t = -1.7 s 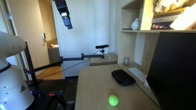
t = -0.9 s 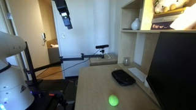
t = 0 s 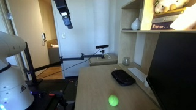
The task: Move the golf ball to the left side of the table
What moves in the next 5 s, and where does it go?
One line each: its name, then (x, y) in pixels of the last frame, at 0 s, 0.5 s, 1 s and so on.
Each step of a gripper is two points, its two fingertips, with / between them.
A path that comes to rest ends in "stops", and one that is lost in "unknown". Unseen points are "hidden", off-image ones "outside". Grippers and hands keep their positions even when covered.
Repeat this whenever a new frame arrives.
gripper: (69, 26)/(71, 29) (73, 23)/(76, 26) (85, 28)/(87, 30) (93, 45)/(95, 43) (97, 64)/(98, 57) (96, 73)/(98, 65) (96, 74)/(97, 65) (95, 93)/(96, 81) outside/(98, 96) outside/(103, 103) outside/(111, 107)

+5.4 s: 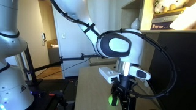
gripper: outside/(114, 106) outside/(114, 107) outside/(113, 108) outside outside outside outside stops

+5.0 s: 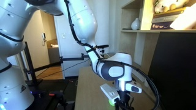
green ball: (114, 100) (114, 100) (114, 100) (114, 100) (114, 100) hidden hidden (108, 88) stops
gripper: outside outside outside outside outside outside/(103, 107) outside/(100, 106) outside/(113, 108) outside outside/(116, 105) (123, 107)/(114, 101)

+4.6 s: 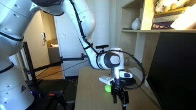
gripper: outside/(116, 104) (122, 106)/(114, 100) (119, 103)/(110, 98) (119, 103)/(110, 97) (119, 103)/(110, 96) (124, 104)/(114, 97) (128, 104)/(118, 97) (130, 103)/(120, 96) (133, 105)/(122, 96) (132, 105)/(122, 97) (133, 109)/(123, 100)

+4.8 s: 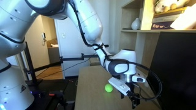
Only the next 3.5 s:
green ball: (109, 88) (104, 84) (99, 81) (92, 77) (86, 74) (82, 73) (77, 73) hidden
gripper: (134, 108)/(123, 99) (129, 108)/(119, 99) (121, 99)/(112, 95) (120, 96)/(111, 94) (126, 97)/(114, 93) (121, 91)/(110, 87) (119, 92)/(108, 88) (119, 92)/(108, 88)

